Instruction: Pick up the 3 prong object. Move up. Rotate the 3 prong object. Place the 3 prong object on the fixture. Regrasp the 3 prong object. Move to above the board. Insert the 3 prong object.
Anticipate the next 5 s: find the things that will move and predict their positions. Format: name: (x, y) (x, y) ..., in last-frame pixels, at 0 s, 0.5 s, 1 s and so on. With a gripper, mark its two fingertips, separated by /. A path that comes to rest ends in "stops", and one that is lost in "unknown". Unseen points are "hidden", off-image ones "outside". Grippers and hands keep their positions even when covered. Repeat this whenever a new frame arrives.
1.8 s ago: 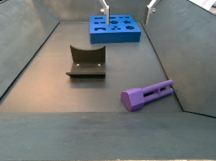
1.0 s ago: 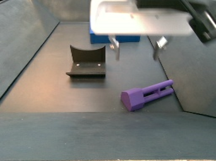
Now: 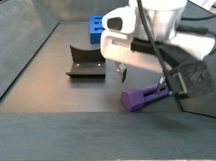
purple three-prong object: (145, 95) (145, 95) (144, 95) (144, 94) (143, 94) (144, 93) (144, 90) (144, 82) (139, 62) (136, 51) (136, 51)
gripper: (125, 82)/(155, 91) (128, 85)/(156, 98) (136, 87)/(161, 102) (135, 89)/(159, 105) (140, 91)/(151, 98) (140, 91)/(151, 98) (140, 90)/(150, 97) (142, 81)/(153, 88) (133, 60)/(143, 66) (133, 51)/(142, 57) (135, 51)/(140, 58)

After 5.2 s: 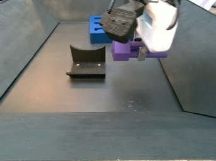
purple three-prong object: (137, 51) (138, 50) (140, 51) (140, 52) (140, 52) (139, 55) (139, 60) (136, 69) (134, 74) stops
gripper: (136, 51)/(140, 58) (138, 51)/(137, 58) (140, 52)/(135, 58) (142, 52)/(133, 57) (143, 54)/(132, 56) (144, 55)/(131, 55) (143, 63)/(131, 63) (140, 73)/(129, 74) (145, 75)/(121, 76) (148, 65)/(122, 65) (151, 52)/(124, 53)

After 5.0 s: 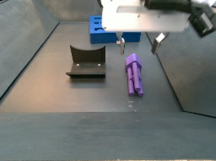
gripper: (151, 52)/(124, 53) (148, 52)/(126, 59) (145, 51)/(129, 61) (141, 49)/(134, 63) (136, 48)/(139, 64) (132, 48)/(144, 64) (128, 49)/(148, 63) (126, 51)/(151, 61) (124, 53)/(152, 58) (124, 55)/(152, 57) (124, 66)/(149, 67)

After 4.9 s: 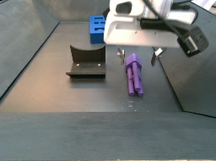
purple three-prong object: (134, 74) (134, 74) (135, 74) (137, 64) (139, 53) (141, 42) (145, 24) (135, 7) (120, 1) (107, 0) (95, 6)
gripper: (124, 63)/(150, 65) (123, 73)/(147, 74) (128, 77)/(139, 78) (129, 69)/(141, 69) (130, 60)/(142, 61) (132, 46)/(145, 47) (135, 31)/(149, 32) (125, 17)/(139, 18) (111, 7)/(124, 8) (99, 4)/(112, 5) (89, 14)/(102, 15)

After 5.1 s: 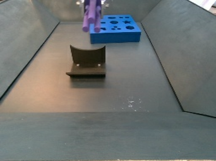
purple three-prong object: (92, 8) (86, 12) (87, 17) (88, 31) (88, 46) (87, 49) stops
gripper: (87, 15)/(100, 16) (79, 16)/(92, 16) (80, 14)/(93, 15) (82, 30)/(94, 30) (82, 49)/(93, 49) (82, 52)/(92, 52) (73, 45)/(98, 44) (70, 26)/(97, 25) (68, 2)/(95, 0) outside outside

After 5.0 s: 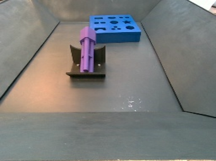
purple three-prong object: (87, 49) (87, 49) (87, 49) (87, 49) (87, 49) (87, 49) (87, 49) (88, 49) (90, 41) (92, 28) (94, 8)
gripper: outside outside outside outside outside (75, 22)/(101, 20) (76, 39)/(100, 37) (82, 47)/(96, 46) (85, 41)/(97, 39) (87, 27)/(100, 25) (87, 6)/(101, 5)

